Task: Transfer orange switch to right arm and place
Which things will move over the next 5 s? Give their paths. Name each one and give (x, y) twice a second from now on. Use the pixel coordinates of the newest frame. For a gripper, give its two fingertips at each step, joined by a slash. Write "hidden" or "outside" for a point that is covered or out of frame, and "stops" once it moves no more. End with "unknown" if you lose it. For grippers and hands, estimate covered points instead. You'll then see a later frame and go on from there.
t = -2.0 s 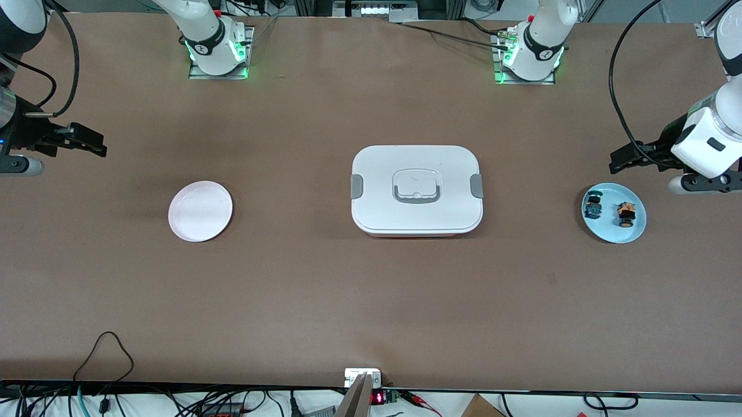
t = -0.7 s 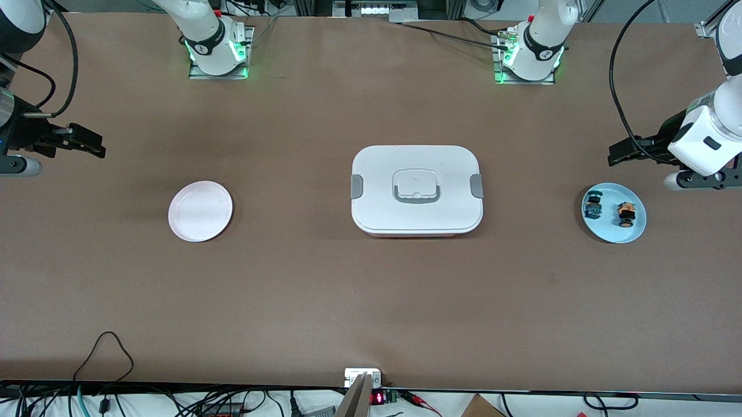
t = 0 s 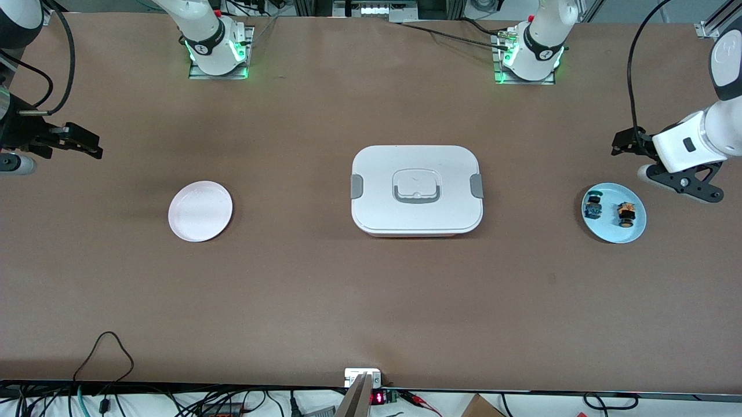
robot's left gripper: (616, 151)/(655, 167) (625, 153)/(652, 182) (623, 165)/(638, 198) (626, 181)/(632, 214) (633, 190)/(635, 219) (630, 196)/(633, 225) (629, 198)/(631, 226) (627, 200)/(628, 228) (627, 201)/(629, 228) (626, 210)/(627, 230) (621, 210)/(621, 231)

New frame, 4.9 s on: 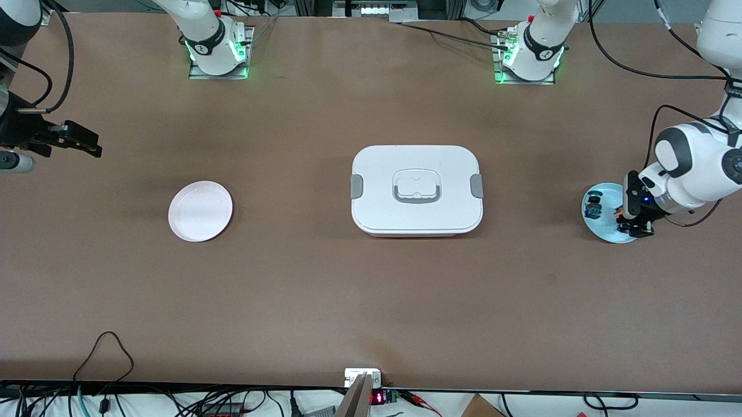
orange switch: (623, 217) (584, 204) (545, 191) (503, 176) (458, 160) (419, 148) (403, 145) (400, 145) stops
robot's left gripper: (624, 210)/(624, 231) (609, 204)/(605, 227) (557, 183)/(551, 207) (501, 159)/(493, 186) (461, 141)/(452, 169) (415, 133)/(408, 163) (402, 130)/(395, 160) stops
robot's right gripper: (52, 153)/(98, 153) (52, 153)/(98, 153) (48, 152)/(94, 154) (49, 150)/(95, 151) (70, 133)/(111, 133) (113, 135)/(141, 130) (195, 134)/(206, 123) (255, 143)/(258, 136) (329, 142)/(333, 137) (364, 144)/(366, 137) (379, 153)/(379, 144)

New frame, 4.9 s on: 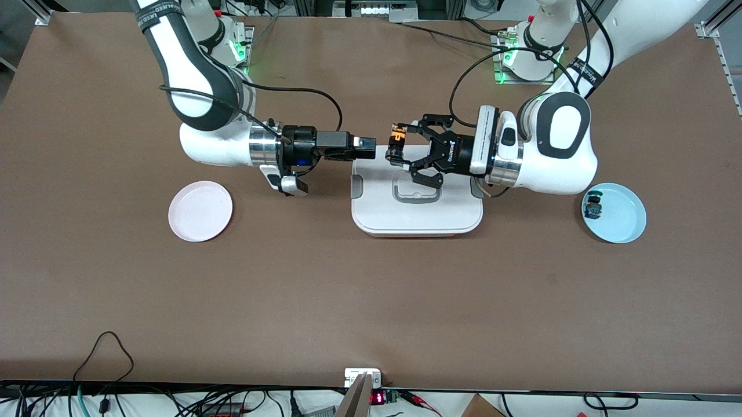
orange switch: (395, 145) (395, 145) (395, 145) (395, 145) (395, 145) (395, 145) (395, 146) (394, 149) (382, 156) (348, 164) (301, 167)
robot's left gripper: (397, 129)/(390, 159) (397, 129)/(390, 159) (397, 129)/(390, 159) (397, 129)/(390, 159) (397, 129)/(390, 159) (397, 130)/(391, 160) (397, 130)/(391, 160) (411, 129)/(403, 170) (466, 133)/(458, 175) (530, 136)/(517, 176) (571, 142)/(565, 186)
robot's right gripper: (376, 153)/(377, 144) (386, 152)/(389, 143) (387, 153)/(390, 144) (389, 152)/(392, 143) (398, 147)/(402, 138) (403, 148)/(406, 141) (404, 148)/(406, 142) (403, 152)/(405, 146) (396, 159)/(398, 153) (359, 165)/(360, 159) (308, 171)/(309, 164)

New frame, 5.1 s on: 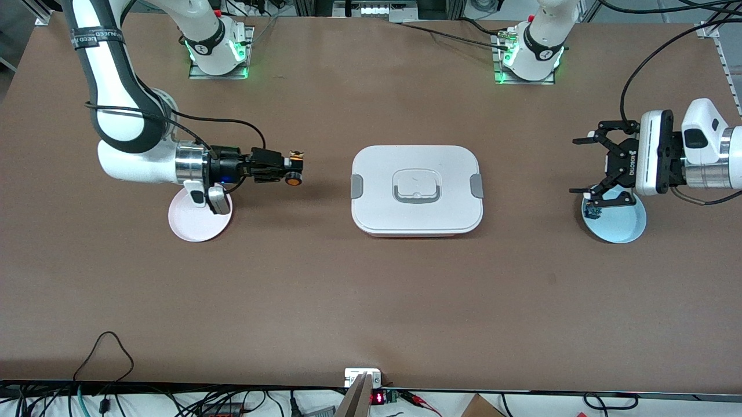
orange switch: (294, 168) (265, 168) (235, 172) (210, 184) (202, 196) (199, 200) stops
robot's left gripper: (573, 143)/(570, 188) (593, 203)/(617, 245) (630, 197)/(668, 234) (636, 163)/(682, 184) (624, 148)/(672, 160) (630, 143)/(675, 146) (630, 148)/(676, 152) stops
robot's right gripper: (302, 172)/(304, 165) (270, 172)/(275, 164) (230, 176)/(238, 165) (200, 194)/(207, 181) (195, 205)/(201, 192) (194, 212)/(198, 199) (191, 216)/(194, 204) (195, 214)/(198, 202) (193, 220)/(198, 198) (172, 230)/(182, 200) (142, 234)/(165, 201)

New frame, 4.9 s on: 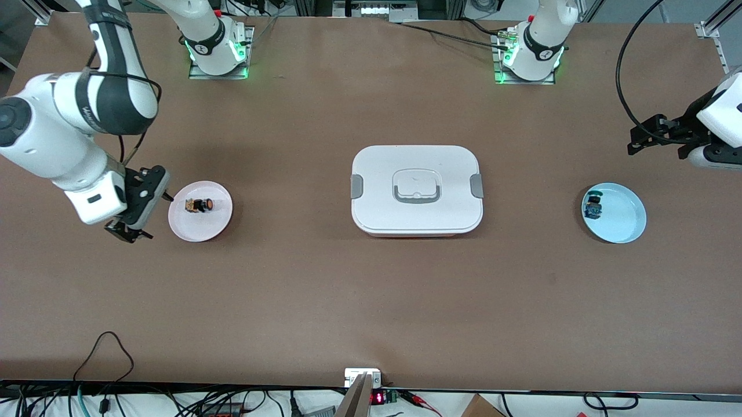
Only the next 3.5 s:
robot's right gripper: (147, 235)/(167, 201) (128, 201)/(163, 179) (111, 162)/(152, 155) (48, 156)/(91, 157) (58, 162)/(104, 162) (58, 153)/(102, 156) stops

